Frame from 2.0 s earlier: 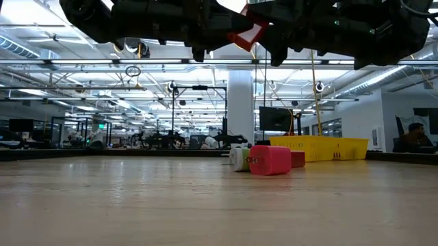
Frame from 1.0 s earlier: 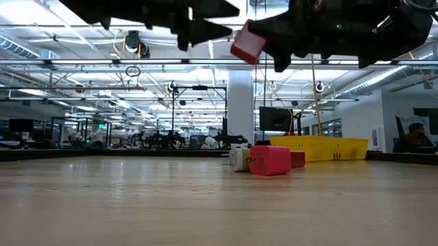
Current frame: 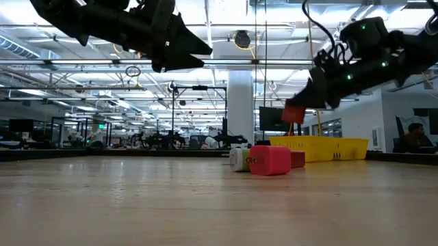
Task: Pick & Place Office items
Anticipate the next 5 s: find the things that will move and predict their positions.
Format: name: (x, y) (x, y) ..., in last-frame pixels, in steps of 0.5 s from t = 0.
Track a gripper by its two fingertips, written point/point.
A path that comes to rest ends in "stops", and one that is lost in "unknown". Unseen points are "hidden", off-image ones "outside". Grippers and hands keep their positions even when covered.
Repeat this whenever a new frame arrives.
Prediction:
small red box: (294, 111) (305, 124) hidden hidden hidden hidden hidden hidden hidden hidden hidden
small red box: (287, 159) (287, 159) (287, 159) (287, 159) (287, 159) (287, 159) (287, 159) (285, 150) (283, 139) (281, 128) (283, 112)
robot's right gripper: (290, 102)/(294, 104) (301, 116)/(305, 117) (300, 115)/(306, 117) (300, 114)/(305, 117) (297, 88)/(293, 95) (304, 90)/(291, 99) (285, 144)/(275, 145) (290, 155)/(279, 154) (291, 153)/(281, 153) (286, 122)/(276, 127) (287, 91)/(279, 99)

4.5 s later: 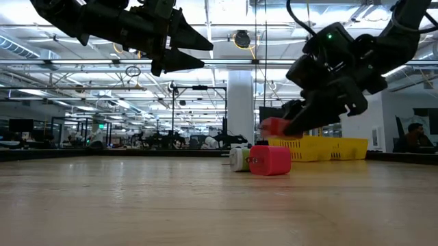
small red box: (281, 128) (283, 112) (286, 95) (287, 96) (289, 107) (295, 115) (298, 125) (298, 133) (298, 138) stops
robot's right gripper: (286, 122)/(276, 127) (287, 91)/(279, 99) (293, 74)/(284, 84) (288, 90)/(285, 97) (287, 104)/(290, 109) (295, 115)/(302, 116) (296, 125)/(304, 127) (300, 138)/(308, 139) (303, 139)/(311, 139) (299, 139)/(306, 142) (303, 141)/(311, 141)

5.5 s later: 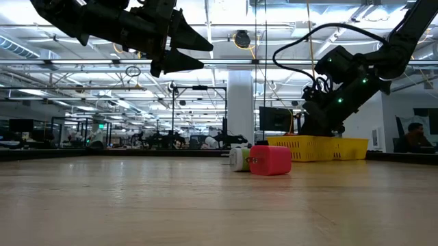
robot's left gripper: (205, 65)/(213, 48) (205, 65)/(213, 48) (205, 65)/(213, 48) (205, 65)/(213, 48) (205, 65)/(213, 48) (205, 65)/(213, 48) (205, 65)/(213, 48) (205, 65)/(213, 48) (205, 65)/(213, 49) (208, 72)/(212, 51) (230, 119)/(237, 112)
robot's right gripper: (300, 140)/(306, 142) (303, 141)/(311, 142) (299, 139)/(306, 142) (303, 141)/(311, 142) (302, 140)/(309, 141) (303, 141)/(311, 142) (303, 141)/(310, 142) (300, 140)/(310, 141) (293, 122)/(304, 127) (292, 68)/(289, 83) (288, 46)/(284, 62)

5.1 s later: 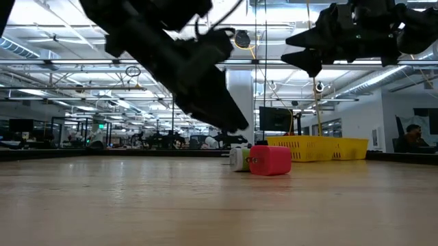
green and white charger: (242, 159) (242, 159) (242, 159) (243, 119) (242, 55) (248, 49) (248, 49) (248, 54) (262, 61) (279, 90) (291, 109)
robot's left gripper: (236, 128)/(246, 125) (235, 158)/(247, 158) (235, 159)/(241, 161) (238, 122)/(242, 122) (235, 58)/(240, 48) (241, 54)/(247, 43) (241, 55)/(246, 44) (239, 41)/(246, 25) (210, 41)/(219, 29) (196, 66)/(208, 59) (196, 67)/(209, 58)
robot's right gripper: (287, 42)/(283, 58) (287, 35)/(283, 50) (287, 33)/(282, 49) (288, 39)/(282, 51) (276, 60)/(268, 50) (256, 46)/(252, 34) (249, 47)/(246, 38) (249, 49)/(247, 43) (261, 56)/(260, 54) (278, 83)/(279, 83) (293, 109)/(295, 110)

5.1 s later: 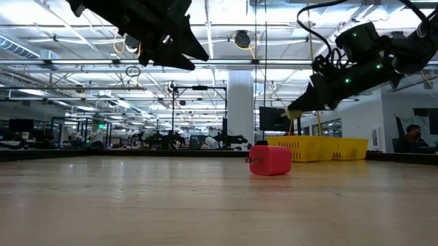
green and white charger: (293, 113) (305, 118) (310, 125) (310, 131) (310, 132) hidden hidden hidden hidden hidden hidden
robot's left gripper: (196, 67)/(208, 58) (196, 67)/(209, 58) (197, 65)/(210, 56) (197, 65)/(210, 56) (197, 65)/(209, 56) (197, 65)/(209, 56) (198, 65)/(210, 56) (203, 66)/(214, 52) (216, 72)/(226, 61) (215, 75)/(226, 64) (216, 77)/(226, 65)
robot's right gripper: (293, 108)/(295, 109) (305, 116)/(309, 117) (309, 124)/(313, 125) (307, 129)/(312, 129) (307, 128)/(312, 129) (306, 128)/(312, 129) (299, 117)/(305, 120) (286, 92)/(287, 98) (293, 67)/(282, 77) (287, 57)/(268, 70) (287, 142)/(260, 143)

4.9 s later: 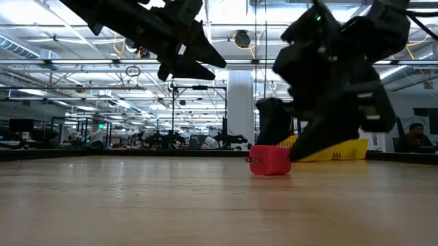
pink charger: (270, 160) (270, 160) (271, 151) (275, 154) (279, 157) (282, 159) (283, 159) (288, 136) (293, 113) (299, 116) (305, 126)
robot's right gripper: (290, 131)/(261, 133) (277, 144)/(257, 144) (277, 139)/(262, 140) (289, 84)/(282, 86) (283, 106)/(269, 109) (298, 138)/(273, 140) (287, 142)/(275, 142) (288, 104)/(278, 106) (295, 96)/(291, 98) (293, 118)/(295, 118) (307, 129)/(312, 129)

